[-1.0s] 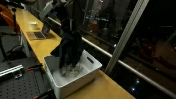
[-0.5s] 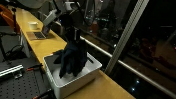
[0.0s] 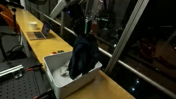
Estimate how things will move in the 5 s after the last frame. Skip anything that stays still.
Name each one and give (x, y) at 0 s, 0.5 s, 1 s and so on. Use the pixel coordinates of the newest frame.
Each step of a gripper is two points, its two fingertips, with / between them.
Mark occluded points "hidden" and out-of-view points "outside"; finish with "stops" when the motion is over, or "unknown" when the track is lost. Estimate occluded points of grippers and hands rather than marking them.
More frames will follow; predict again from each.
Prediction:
dark navy cloth: (83, 56) (79, 56) (75, 64) (73, 68) (72, 71) (71, 73) stops
red plush radish with green leaves: (57, 54) (57, 54) (57, 54) (57, 54) (57, 54) (57, 54) (57, 54) (57, 54) (56, 54) (58, 51) (64, 45)
gripper: (88, 41)/(87, 42) (85, 42)/(84, 42) (80, 52)/(79, 52) (74, 49)/(69, 49) (62, 32)/(56, 34) (62, 42)/(55, 42) (63, 52)/(56, 51) (59, 55)/(52, 53) (57, 56)/(52, 54) (56, 53)/(55, 53) (63, 45)/(62, 44)

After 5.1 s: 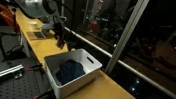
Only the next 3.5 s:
red plush radish with green leaves: (64, 45) (67, 48) (66, 52) (61, 73) stops
gripper: (64, 44)/(63, 44) (67, 45)/(66, 45) (65, 50)/(63, 49) (65, 48)/(59, 47) (64, 47)/(57, 46) stops

